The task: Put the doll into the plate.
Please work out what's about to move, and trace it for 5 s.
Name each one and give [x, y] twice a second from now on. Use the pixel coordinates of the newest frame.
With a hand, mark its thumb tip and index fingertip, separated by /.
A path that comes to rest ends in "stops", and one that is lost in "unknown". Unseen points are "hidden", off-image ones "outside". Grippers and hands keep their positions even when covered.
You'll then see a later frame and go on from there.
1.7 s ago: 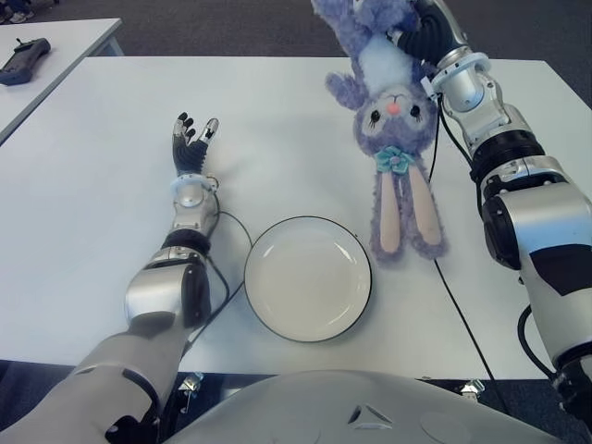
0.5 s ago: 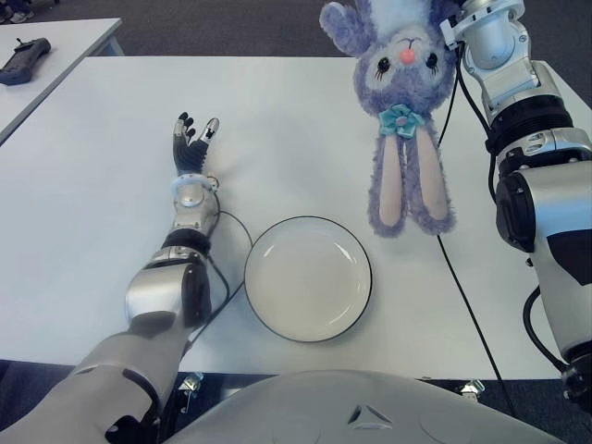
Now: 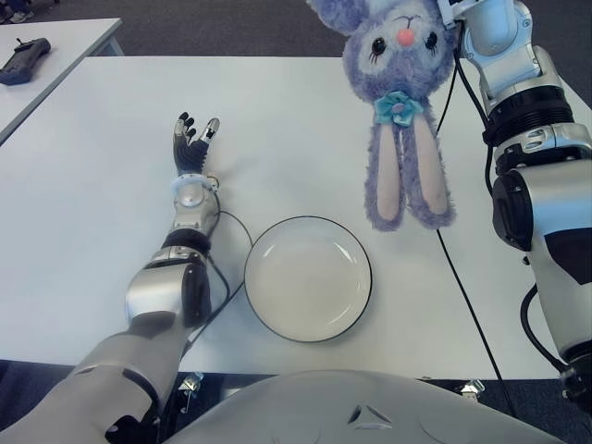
purple plush rabbit doll: [395, 34] [371, 40] [343, 52] [321, 71] [302, 89] [288, 103] [280, 114] [272, 126] [269, 141] [269, 153] [275, 167]
right robot hand: outside outside outside outside outside [260, 4]/[253, 0] [243, 19]/[231, 0] [231, 39]/[217, 0] [230, 66]/[210, 13] [233, 85]/[212, 30] [241, 101]/[222, 54]

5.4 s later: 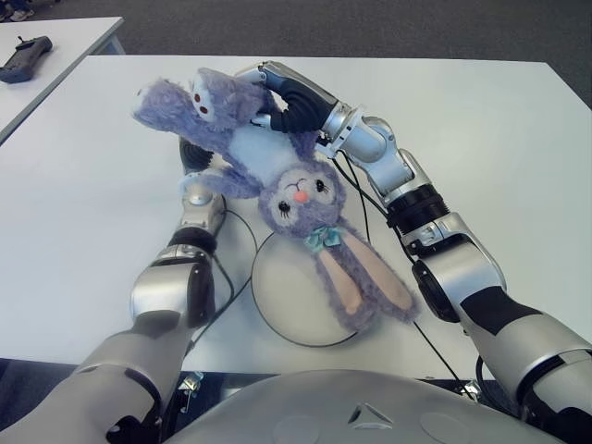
purple plush rabbit doll: [282, 182] [290, 189] [289, 183] [295, 172] [300, 164] [310, 150] [326, 132] [327, 149] [340, 205] [365, 241] [365, 252]
white plate with dark rim: [314, 283] [320, 291] [320, 291] [320, 291] [320, 291] [320, 291] [320, 291] [320, 292] [338, 300] [374, 313] [399, 318]
left robot hand: [221, 120]/[185, 121] [222, 120]/[186, 121] [222, 120]/[186, 121] [223, 120]/[186, 121] [223, 119]/[186, 120] [223, 119]/[186, 120] [224, 119]/[187, 120] [225, 120]/[188, 121] [227, 121]/[189, 121] [230, 122]/[191, 121] [233, 126]/[191, 122]
right robot hand: [252, 118]/[234, 77] [261, 130]/[244, 91] [258, 119]/[240, 76] [272, 102]/[253, 50] [281, 91]/[263, 33] [293, 75]/[275, 14] [311, 45]/[293, 0] [319, 65]/[299, 14] [331, 141]/[302, 76] [336, 186]/[308, 144] [327, 197]/[301, 158]

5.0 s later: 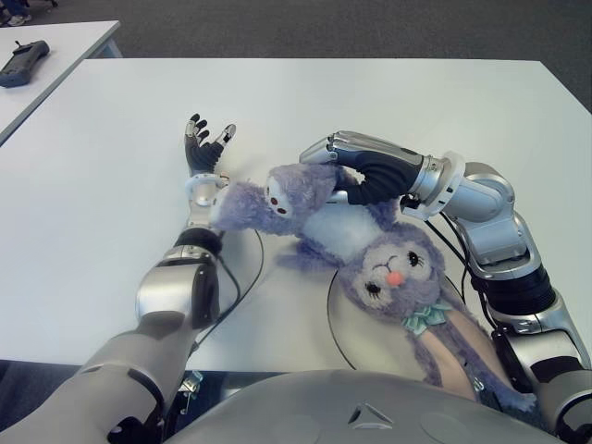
purple plush rabbit doll: [365, 252] [364, 250] [363, 248] [362, 247] [357, 244] [344, 236] [328, 227] [316, 218] [308, 208] [301, 201] [294, 196]
white plate with dark rim: [399, 318] [399, 318] [399, 318] [399, 318] [394, 317] [380, 313] [364, 308] [355, 305] stops
right robot hand: [327, 197]/[301, 158] [326, 195]/[300, 157] [326, 193]/[301, 154] [327, 193]/[302, 155] [323, 192]/[298, 152] [313, 182]/[289, 142] [301, 171]/[278, 129] [290, 161]/[270, 117] [281, 149]/[264, 105] [274, 141]/[261, 95] [269, 135]/[258, 87]

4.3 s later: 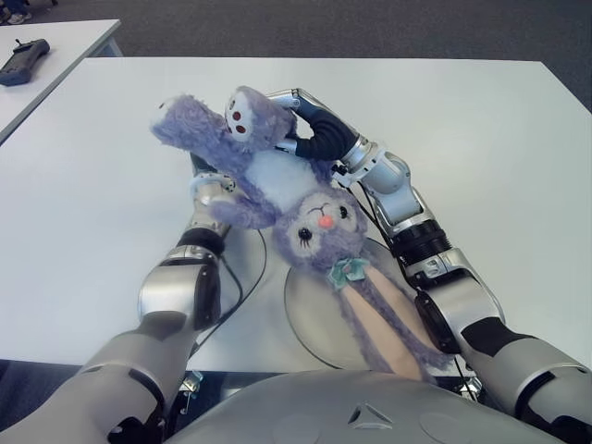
purple plush rabbit doll: [304, 203] [297, 198] [290, 193] [282, 187] [278, 184] [282, 182] [296, 178] [308, 176] [312, 174] [316, 171] [316, 169]
left robot hand: [235, 127]/[194, 124] [235, 126]/[194, 124] [234, 126]/[194, 124] [234, 126]/[194, 124] [233, 125]/[194, 124] [232, 124]/[195, 123] [231, 122]/[194, 122] [224, 110]/[191, 103] [207, 107]/[189, 89] [188, 106]/[188, 77] [184, 115]/[192, 78]
right robot hand: [277, 143]/[262, 98] [271, 137]/[259, 90] [265, 131]/[256, 83] [260, 124]/[253, 76] [261, 119]/[259, 68] [269, 116]/[268, 68] [288, 110]/[289, 62] [299, 108]/[299, 59] [304, 106]/[305, 59] [309, 103]/[311, 58] [310, 101]/[312, 58]

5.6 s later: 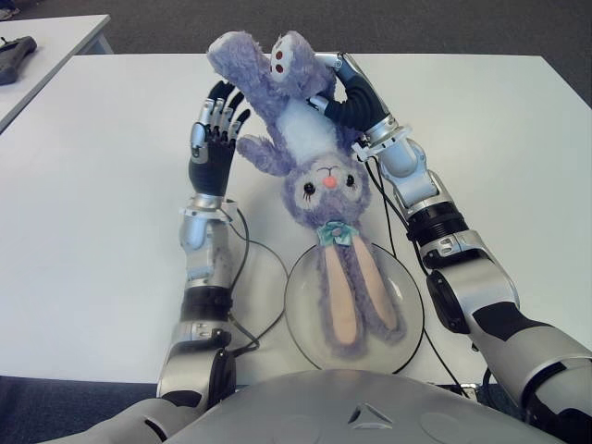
purple plush rabbit doll: [315, 166] [320, 169] [325, 171] [324, 172] [319, 172] [314, 172] [309, 172] [307, 170] [306, 171] [302, 174] [301, 174]
left robot hand: [198, 126]/[216, 87] [225, 131]/[237, 96] [243, 136]/[247, 100] [267, 136]/[257, 109] [274, 134]/[261, 113] [280, 132]/[265, 116] [285, 130]/[268, 119] [282, 128]/[265, 117] [280, 128]/[263, 116] [273, 128]/[256, 116] [269, 126]/[252, 114]
right robot hand: [309, 99]/[311, 56] [309, 104]/[310, 62] [309, 108]/[310, 68] [308, 110]/[307, 72] [308, 112]/[306, 74] [308, 114]/[306, 77] [308, 115]/[305, 78] [306, 115]/[304, 78] [306, 115]/[304, 77] [303, 114]/[302, 75] [301, 110]/[300, 69]

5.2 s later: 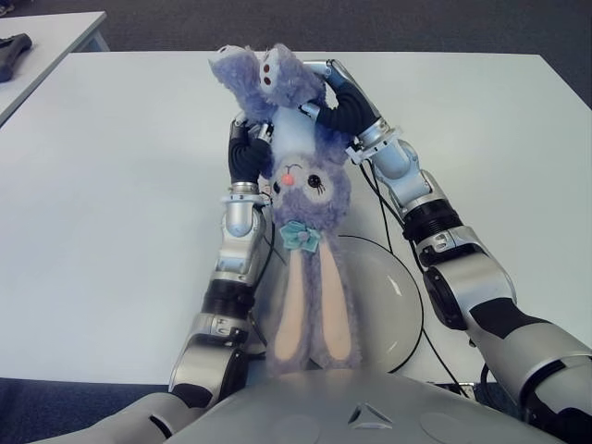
purple plush rabbit doll: [302, 174] [306, 169] [311, 168] [316, 170] [326, 185] [336, 200] [344, 214] [351, 229] [354, 235] [356, 238] [358, 241]
left robot hand: [268, 125]/[251, 113] [271, 119]/[252, 108] [276, 120]/[258, 110] [282, 123]/[265, 114] [292, 139]/[276, 128] [302, 155]/[287, 142] [310, 169]/[295, 154] [316, 183]/[302, 167] [319, 188]/[305, 172] [322, 191]/[308, 175] [325, 194]/[310, 179]
right robot hand: [301, 107]/[300, 66] [305, 100]/[304, 56] [309, 100]/[309, 56] [315, 104]/[316, 61] [325, 122]/[327, 82] [335, 141]/[339, 104] [343, 158]/[348, 123] [350, 173]/[355, 139] [352, 180]/[358, 146] [353, 184]/[359, 150] [354, 188]/[361, 154]

